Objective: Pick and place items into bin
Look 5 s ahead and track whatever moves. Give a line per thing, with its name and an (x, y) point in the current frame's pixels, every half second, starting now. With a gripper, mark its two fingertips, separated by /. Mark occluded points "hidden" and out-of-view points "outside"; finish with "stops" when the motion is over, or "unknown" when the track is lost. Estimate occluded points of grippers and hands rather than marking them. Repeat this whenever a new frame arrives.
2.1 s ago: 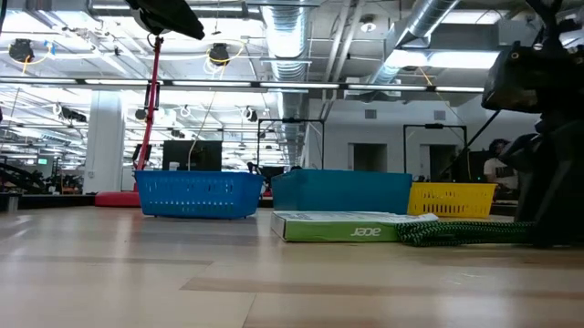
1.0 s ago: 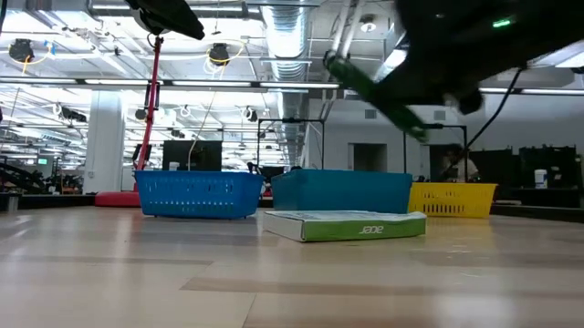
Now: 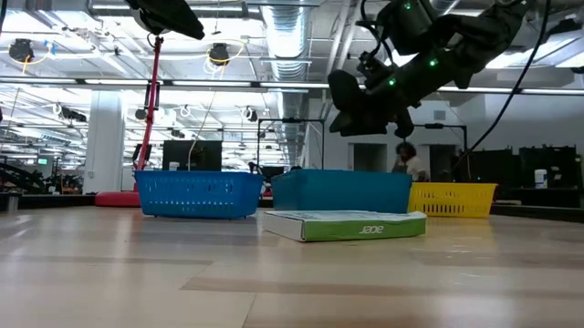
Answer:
robot's left gripper: (203, 36)/(202, 31) (203, 36)/(202, 31) (203, 36)/(202, 31) (203, 36)/(202, 31) (218, 23)/(218, 19) outside (305, 53)/(306, 41) (267, 155)/(269, 152) (234, 181)/(234, 180) (227, 185)/(227, 184) (231, 185)/(231, 184)
robot's right gripper: (330, 130)/(340, 134) (330, 133)/(339, 135) (401, 175)/(405, 176) (433, 176)/(430, 174) (468, 177)/(462, 175) (471, 193)/(469, 192) (469, 188)/(466, 187) (440, 186)/(441, 187) (436, 198)/(433, 199) (424, 216)/(420, 214) (420, 213)/(415, 213)

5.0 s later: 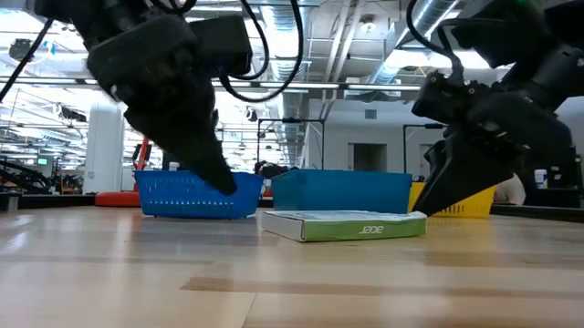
white and green Acer card reader box: (344, 225) (344, 225) (344, 225) (344, 225) (340, 225) (336, 225) (333, 231) (341, 230) (338, 213) (318, 180) (310, 177)
robot's left gripper: (231, 185)/(231, 184) (229, 232)/(226, 238) (254, 219)/(254, 225) (255, 220)/(255, 225) (255, 220)/(254, 225) (258, 218)/(258, 222) (254, 219)/(254, 223) (264, 211)/(264, 215) stops
robot's right gripper: (420, 213)/(415, 213) (422, 214)/(416, 213) (409, 197)/(402, 199) (411, 197)/(405, 198) (411, 202)/(408, 203) (397, 242)/(397, 241) (414, 238)/(405, 237) (476, 214)/(448, 220) (457, 198)/(428, 202) (385, 151)/(367, 153) (368, 157)/(352, 154)

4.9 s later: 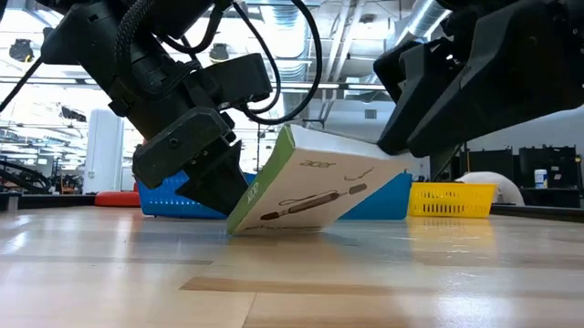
white and green Acer card reader box: (314, 180) (295, 161) (285, 158) (285, 158) (284, 157) (284, 157) (284, 157) (283, 154) (281, 154) (302, 149) (349, 127)
robot's left gripper: (265, 211)/(267, 216) (263, 213)/(264, 218) (264, 214)/(265, 218) (264, 214)/(265, 218) (263, 214)/(265, 218) (263, 214)/(264, 218) (263, 214)/(264, 218) (263, 214)/(265, 218) (263, 214)/(264, 218) (267, 213)/(269, 215) (254, 140)/(252, 135)
robot's right gripper: (372, 159)/(356, 157) (340, 139)/(331, 133) (325, 132)/(320, 125) (327, 134)/(321, 127) (328, 134)/(322, 127) (329, 135)/(321, 126) (326, 131)/(318, 119) (319, 129)/(315, 118) (314, 129)/(314, 128) (339, 110)/(339, 110) (376, 88)/(376, 88)

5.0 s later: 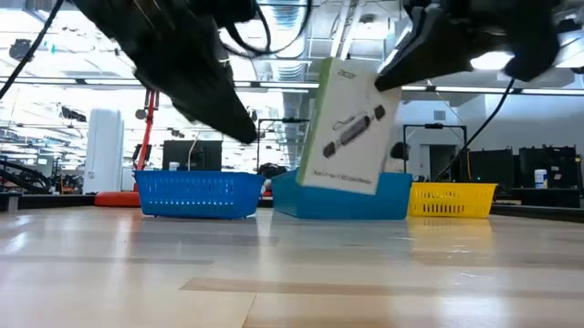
white and green Acer card reader box: (349, 127) (284, 83) (233, 103) (210, 136) (219, 154) (216, 174) (215, 181) stops
robot's left gripper: (254, 140)/(252, 135) (205, 9)/outside outside (186, 5)/outside (187, 4)/outside (206, 1)/outside outside outside outside (218, 46)/(213, 38) (191, 50)/(188, 42)
robot's right gripper: (376, 88)/(376, 88) (316, 59)/(316, 59) (265, 81)/(265, 81) (239, 106)/(239, 106) (242, 106)/(244, 107) (252, 81)/(254, 84) (382, 5)/(378, 10) (472, 25)/(468, 30) (491, 55)/(488, 59) outside outside

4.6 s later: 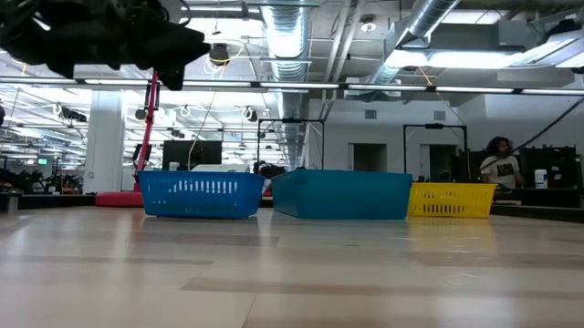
robot's left gripper: (210, 43)/(206, 35) (186, 51)/(183, 43) (178, 69)/(175, 61) (175, 73)/(172, 66) (174, 76)/(172, 69) (171, 103)/(171, 97) (163, 127)/(162, 122) (152, 148)/(151, 145) stops
robot's right gripper: outside outside outside outside (545, 15)/(529, 27) (543, 35)/(527, 46) stops

